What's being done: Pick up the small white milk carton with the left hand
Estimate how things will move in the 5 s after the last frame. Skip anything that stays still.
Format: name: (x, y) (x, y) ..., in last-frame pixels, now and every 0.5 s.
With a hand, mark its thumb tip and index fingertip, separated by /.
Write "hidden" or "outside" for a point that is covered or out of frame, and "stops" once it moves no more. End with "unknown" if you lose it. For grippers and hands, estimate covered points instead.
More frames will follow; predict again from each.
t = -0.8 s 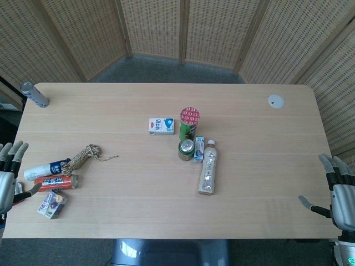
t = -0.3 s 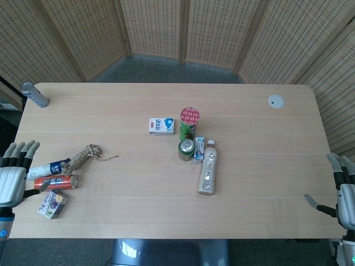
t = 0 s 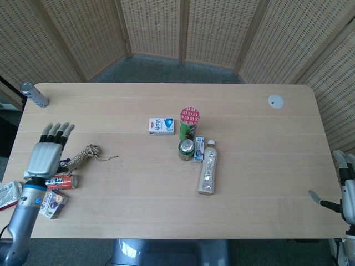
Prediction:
small white milk carton: (161, 126) (161, 126) (161, 126) (161, 126) (157, 128) (149, 130) (149, 130) (149, 130) (140, 137) stops
left robot hand: (69, 168)/(73, 125) (131, 142)/(140, 109) (140, 141)/(149, 116) (147, 139)/(155, 121) (141, 141)/(149, 125) (127, 143)/(136, 126) (128, 141)/(137, 122) (144, 148)/(153, 132) (105, 157)/(115, 139) (124, 150)/(134, 132) (140, 144)/(150, 126)
right robot hand: (309, 191)/(334, 151) (314, 188)/(338, 150) (316, 188)/(341, 150) (318, 188)/(344, 150) (320, 188)/(349, 150) (322, 188)/(351, 149) (324, 187)/(354, 149) (326, 187)/(354, 149) (323, 188)/(354, 150) (325, 188)/(354, 150) (326, 188)/(354, 150)

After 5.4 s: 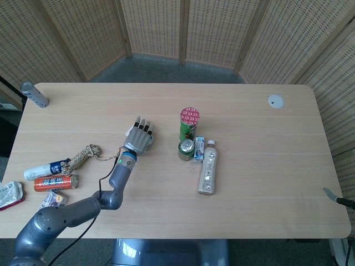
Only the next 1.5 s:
small white milk carton: (140, 137) (139, 137) (139, 129) (146, 106)
left robot hand: (144, 143)/(153, 126) (142, 143)/(152, 132) (142, 136)/(153, 125) (148, 115)/(160, 99)

